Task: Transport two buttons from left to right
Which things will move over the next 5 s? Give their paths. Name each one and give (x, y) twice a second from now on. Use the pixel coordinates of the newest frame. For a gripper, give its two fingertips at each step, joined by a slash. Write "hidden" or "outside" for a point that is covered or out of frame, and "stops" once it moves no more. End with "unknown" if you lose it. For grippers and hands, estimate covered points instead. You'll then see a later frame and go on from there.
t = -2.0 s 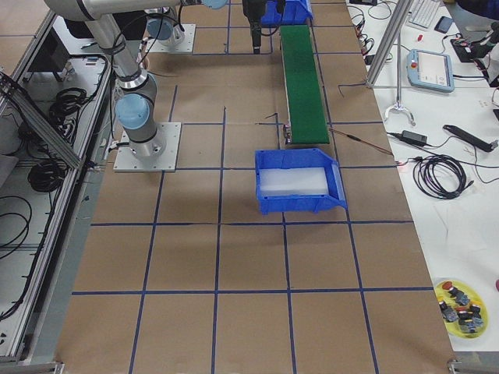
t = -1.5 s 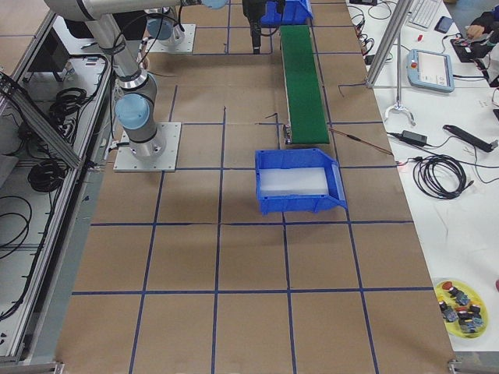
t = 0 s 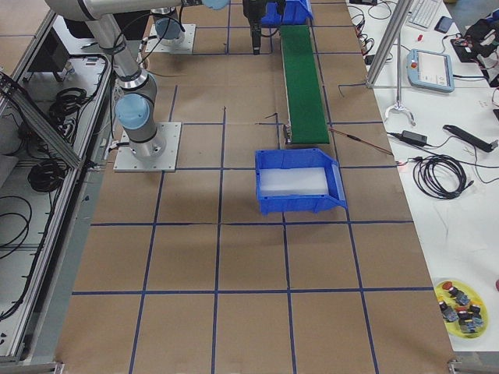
robot's left gripper: outside outside outside outside outside (272, 1)/(273, 8) (270, 5)/(271, 13) (269, 7)/(271, 13) (270, 6)/(270, 10) outside outside

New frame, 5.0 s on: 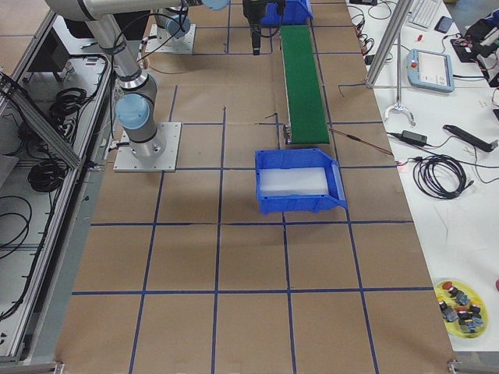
yellow-capped push button: hidden hidden (296, 2) (296, 13) (296, 25) (297, 32) (297, 35) (298, 38) (298, 40) (298, 43) (299, 46)
robot's left gripper: outside outside (298, 3)/(298, 7) (298, 21)/(298, 25) (297, 30)/(297, 34) (298, 28)/(298, 34) (300, 11)/(301, 21) outside outside outside outside

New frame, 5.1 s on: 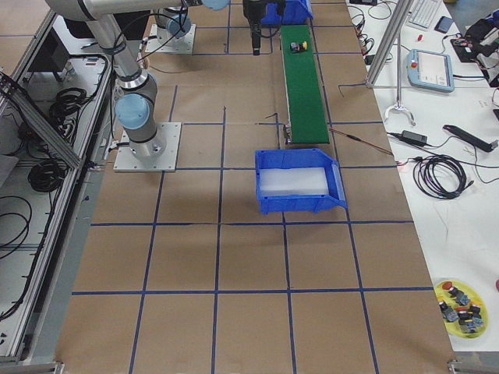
yellow-capped push button: (299, 47) (299, 50) (299, 53) (300, 55) (300, 57) (300, 60) (301, 64) (302, 67) (302, 70) (302, 73) (303, 76)
robot's left gripper: outside outside outside outside/(289, 7) (288, 4)/(289, 12) (287, 8)/(288, 12) (287, 4)/(288, 7) outside outside outside outside/(298, 2)
robot's right gripper: (256, 40)/(256, 55) (256, 39)/(256, 55) (256, 39)/(256, 55) (256, 39)/(257, 55) (255, 42)/(255, 57) (253, 45)/(254, 61) (262, 48)/(263, 63) (276, 51)/(278, 66) (288, 58)/(290, 73) (295, 65)/(298, 80) (296, 69)/(298, 84)

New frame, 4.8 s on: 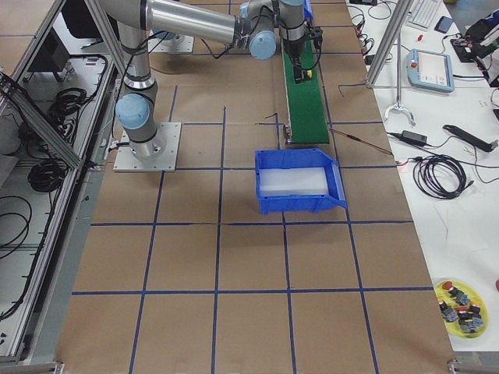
yellow-capped push button: (302, 75) (303, 78) (304, 81) (304, 85) (305, 89) (306, 92) (306, 95) (306, 97) (307, 99) (308, 102) (311, 110)
robot's left gripper: outside (298, 9)/(299, 13) (299, 24)/(299, 28) (297, 29)/(298, 33) (297, 30)/(298, 35) (297, 31)/(298, 35) (297, 30)/(298, 35) (298, 23)/(300, 33) (298, 12)/(300, 21) outside/(291, 5) outside
robot's right gripper: (296, 68)/(298, 83) (296, 70)/(298, 85) (299, 75)/(301, 90) (304, 76)/(306, 91) (307, 82)/(309, 97) (307, 86)/(308, 101) (306, 85)/(307, 101) (305, 89)/(306, 104) (304, 94)/(304, 108) (305, 102)/(305, 108) (309, 101)/(310, 108)

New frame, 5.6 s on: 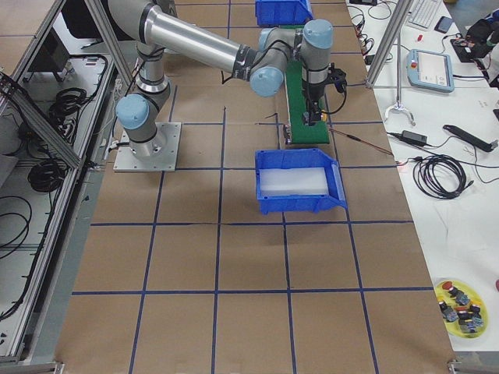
yellow-capped push button: (314, 118) (308, 149) (300, 163) (292, 175) (284, 180) (278, 185) stops
red-capped push button: hidden (299, 50) (299, 53) (300, 56) (300, 59) (300, 62) (300, 65) hidden hidden hidden hidden
robot's right gripper: (309, 118)/(312, 126) (304, 150)/(306, 159) (296, 167)/(299, 176) (288, 174)/(290, 183) (280, 181)/(281, 190) (275, 183)/(276, 192) (278, 175)/(280, 195) (291, 166)/(295, 186) (306, 127)/(310, 146) (303, 86)/(304, 104) (298, 77)/(298, 94)

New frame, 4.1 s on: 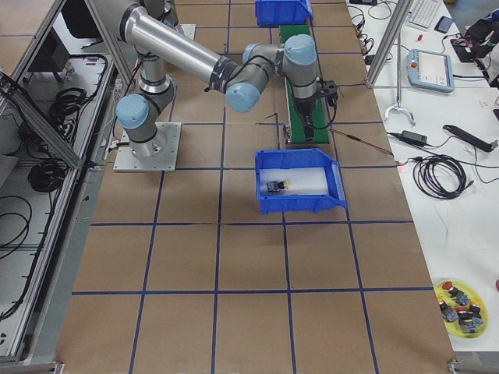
red-capped push button: hidden hidden (303, 80) (304, 82) (304, 85) (305, 89) (305, 92) (307, 94) (311, 95) (314, 103) (317, 130)
robot's right gripper: (306, 121)/(309, 140) (303, 83)/(303, 101) (298, 76)/(298, 94) (300, 73)/(301, 89) (301, 78)/(301, 93) (303, 82)/(303, 96) (303, 84)/(303, 98) (300, 90)/(300, 101) (301, 95)/(301, 101) (312, 97)/(312, 103) (319, 127)/(321, 134)

